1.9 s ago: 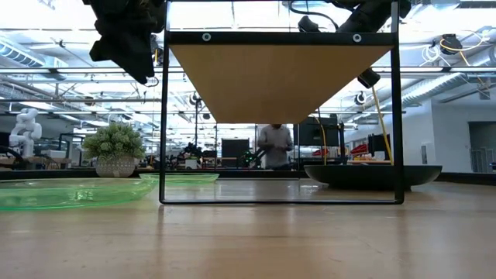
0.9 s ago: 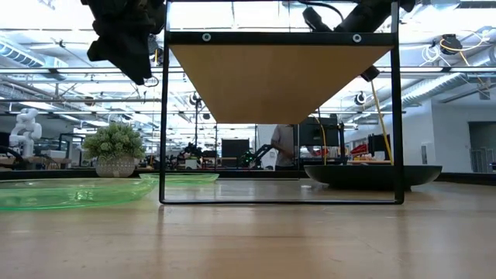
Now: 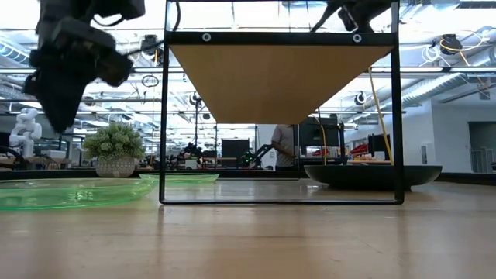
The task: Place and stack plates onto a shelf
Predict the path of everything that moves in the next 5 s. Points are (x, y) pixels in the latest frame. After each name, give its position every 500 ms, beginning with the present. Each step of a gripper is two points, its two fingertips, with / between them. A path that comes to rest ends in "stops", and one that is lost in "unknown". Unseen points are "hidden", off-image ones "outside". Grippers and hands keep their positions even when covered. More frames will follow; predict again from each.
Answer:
translucent green plate: (68, 193) (68, 193) (68, 193) (67, 193) (67, 193) (65, 194) (64, 194) (71, 195) (70, 131) (68, 67) hidden
robot's left gripper: (60, 132)/(67, 126) (38, 160)/(52, 150) (16, 182)/(33, 170) outside/(14, 181) outside/(6, 191) outside/(9, 191) (3, 196)/(15, 190) (26, 189)/(26, 189) (22, 170)/(22, 170) (20, 95)/(20, 95) (71, 23)/(71, 23)
robot's right gripper: (309, 39)/(319, 54) (312, 20)/(323, 38) (313, 18)/(324, 36) (314, 18)/(324, 36) (314, 19)/(325, 37) (314, 18)/(325, 37) (314, 18)/(325, 37) (315, 20)/(325, 38) (315, 20)/(325, 38) (316, 20)/(326, 39) (328, 24)/(339, 43)

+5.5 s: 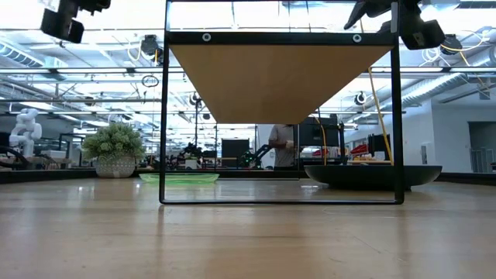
translucent green plate: hidden hidden (201, 2) (250, 17) (263, 23) hidden hidden hidden hidden hidden hidden
robot's left gripper: outside outside (183, 4)/(183, 4) (218, 32)/(218, 32) (222, 47)/(222, 47) (224, 59)/(224, 59) (219, 62)/(220, 60) (219, 61)/(220, 59) (213, 67)/(220, 57) (211, 70)/(221, 54) (197, 65)/(211, 42)
robot's right gripper: (347, 33)/(361, 51) (356, 42)/(370, 59) (364, 44)/(377, 61) (373, 46)/(388, 63) (387, 53)/(402, 69) (388, 55)/(403, 70) stops

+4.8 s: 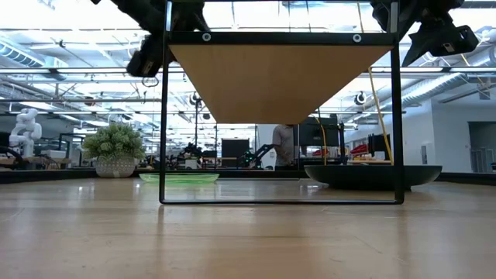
black plate: (373, 177) (373, 177) (373, 177) (373, 177) (373, 177) (369, 177) (366, 176) (370, 159) (377, 134) (385, 109) (387, 80)
robot's left gripper: (205, 69)/(219, 45) (185, 63)/(198, 41) (176, 58)/(188, 36) (177, 61)/(190, 41) (174, 74)/(188, 57) (170, 81)/(184, 66) (161, 84)/(175, 69) (153, 84)/(166, 68) (152, 84)/(165, 69) (147, 88)/(159, 74) (146, 89)/(158, 75)
robot's right gripper: (388, 55)/(403, 70) (400, 86)/(421, 97) (430, 137)/(457, 143) (433, 174)/(461, 181) (423, 185)/(449, 195) (429, 188)/(437, 191) (424, 183)/(425, 184) (429, 171)/(429, 171) (427, 143)/(427, 143) (435, 112)/(435, 112) (438, 79)/(438, 79)

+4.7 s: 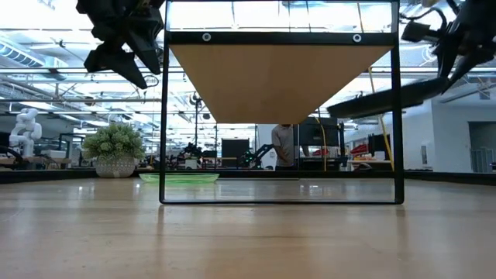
black plate: (387, 99) (380, 66) (356, 41) (322, 22) (284, 20) hidden hidden hidden hidden hidden hidden
robot's right gripper: (440, 97)/(440, 97) (429, 68)/(429, 68) (402, 46)/(402, 46) (360, 37)/(360, 37) (317, 40)/(317, 40) (297, 67)/(297, 67) (299, 80)/(299, 80) (304, 89)/(305, 90) (303, 89)/(304, 90) (303, 89)/(303, 89) (303, 73)/(312, 82)

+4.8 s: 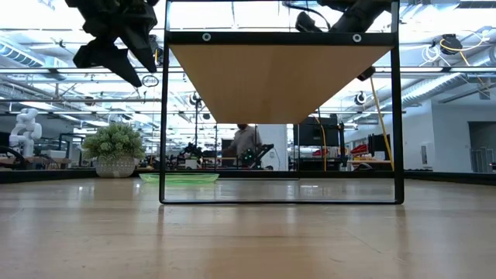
translucent green plate: (179, 178) (179, 178) (179, 178) (179, 178) (179, 178) (179, 178) (179, 178) (179, 178) (179, 178) (175, 170) (174, 165)
robot's left gripper: (142, 86)/(155, 72) (139, 87)/(152, 73) (131, 104)/(147, 93) (124, 142)/(142, 133) (128, 168)/(146, 159) (129, 177)/(146, 166) (135, 181)/(152, 170) (140, 182)/(156, 172) (142, 181)/(147, 178) (143, 180)/(143, 180) (141, 164)/(141, 164)
robot's right gripper: (302, 80)/(308, 85) (314, 61)/(325, 71) (322, 30)/(330, 43) stops

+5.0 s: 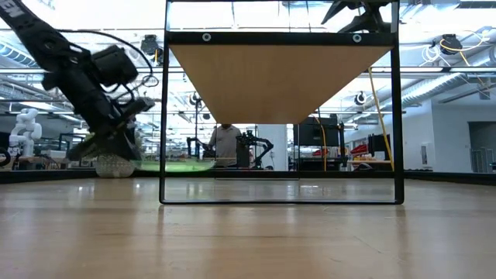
translucent green plate: (174, 165) (166, 120) (159, 76) (163, 37) (182, 7) (210, 2) (231, 7) (251, 14) (271, 20) (268, 31) hidden
robot's left gripper: (141, 164)/(141, 164) (133, 118)/(133, 118) (121, 98)/(121, 98) (129, 53)/(129, 53) (156, 18)/(156, 18) (184, 6)/(184, 6) (220, 3)/(220, 3) (224, 24)/(224, 24) (226, 43)/(226, 43) (219, 53)/(220, 52) (213, 61)/(220, 52)
robot's right gripper: (322, 27)/(331, 40) (323, 27)/(331, 40) (328, 26)/(328, 26) (332, 15)/(332, 15) (336, 6)/(336, 6) outside outside outside stops

